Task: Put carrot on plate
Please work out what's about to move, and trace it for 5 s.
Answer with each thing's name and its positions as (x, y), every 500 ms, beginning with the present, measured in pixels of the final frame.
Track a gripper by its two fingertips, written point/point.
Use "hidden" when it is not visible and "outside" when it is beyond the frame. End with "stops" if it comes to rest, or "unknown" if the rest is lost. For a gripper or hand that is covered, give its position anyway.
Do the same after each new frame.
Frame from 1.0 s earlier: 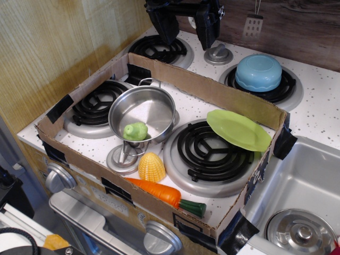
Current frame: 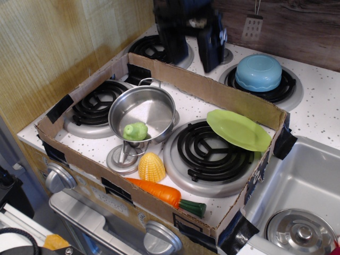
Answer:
orange toy carrot: (164, 195) (164, 195) (164, 195) (164, 195) (164, 195) (164, 195) (164, 195) (164, 196) (163, 196) (159, 178) (176, 149)
black robot gripper: (178, 63)/(210, 72) (194, 103)/(213, 129) (192, 133)/(200, 171) (196, 157)/(193, 193) (198, 172)/(191, 206) (199, 185)/(191, 218) (199, 191)/(192, 222) (198, 199)/(191, 223) (196, 208)/(191, 220) (198, 189)/(194, 201) (218, 159)/(216, 172)

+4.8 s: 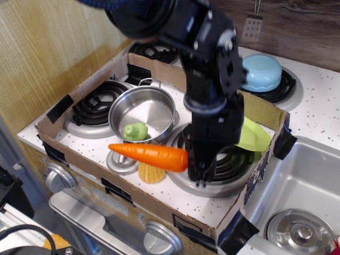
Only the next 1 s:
orange toy carrot: (160, 158) (200, 137) (240, 115)
black robot gripper: (203, 167)/(200, 180) (240, 147)/(239, 159) (278, 127)/(277, 139)

